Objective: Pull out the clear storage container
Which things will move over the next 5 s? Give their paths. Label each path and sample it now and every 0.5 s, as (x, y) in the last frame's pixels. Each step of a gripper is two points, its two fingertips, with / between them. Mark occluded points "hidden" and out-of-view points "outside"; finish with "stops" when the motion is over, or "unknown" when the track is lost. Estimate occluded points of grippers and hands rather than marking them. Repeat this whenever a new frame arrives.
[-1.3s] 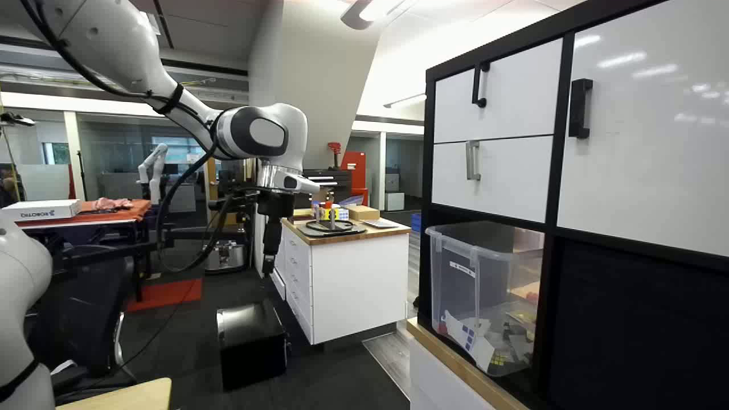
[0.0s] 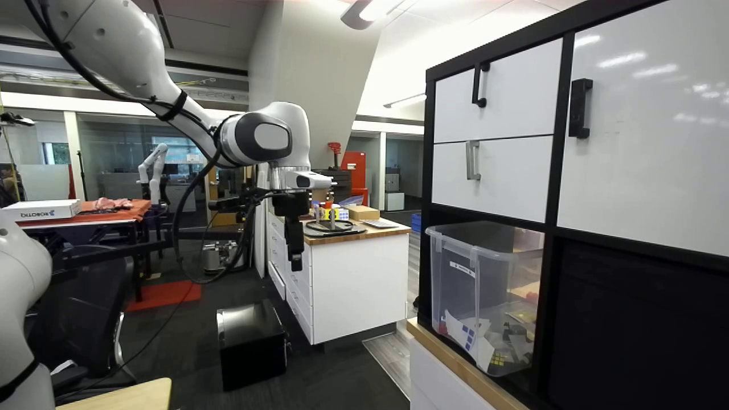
black robot gripper: (297, 271)/(295, 264) (335, 270)/(318, 263) (357, 266)/(332, 263) (370, 261)/(342, 262) (384, 256)/(352, 261) (398, 252)/(364, 258) (414, 247)/(379, 256) (436, 241)/(400, 254) (449, 241)/(414, 256) (462, 241)/(429, 257) (463, 243)/(436, 258)

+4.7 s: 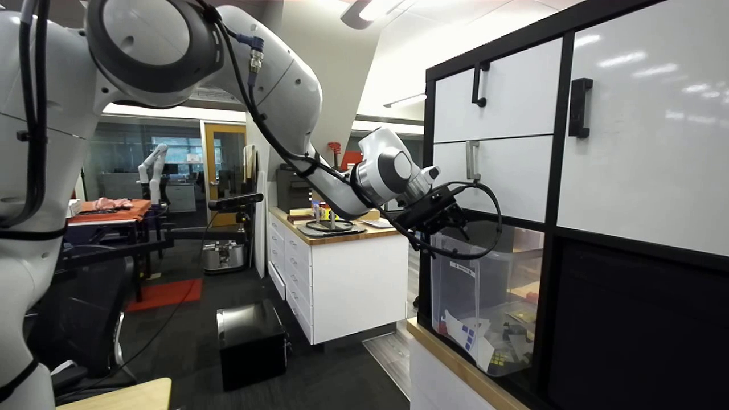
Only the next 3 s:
clear plastic storage container: (485, 294) (484, 295) (482, 296) (474, 301) stops
black robot gripper: (468, 240)/(435, 257) (459, 246)/(437, 258) (450, 252)/(439, 260) (425, 260)/(418, 264) (416, 257)/(405, 266) (425, 237)/(399, 257) (427, 237)/(392, 256)

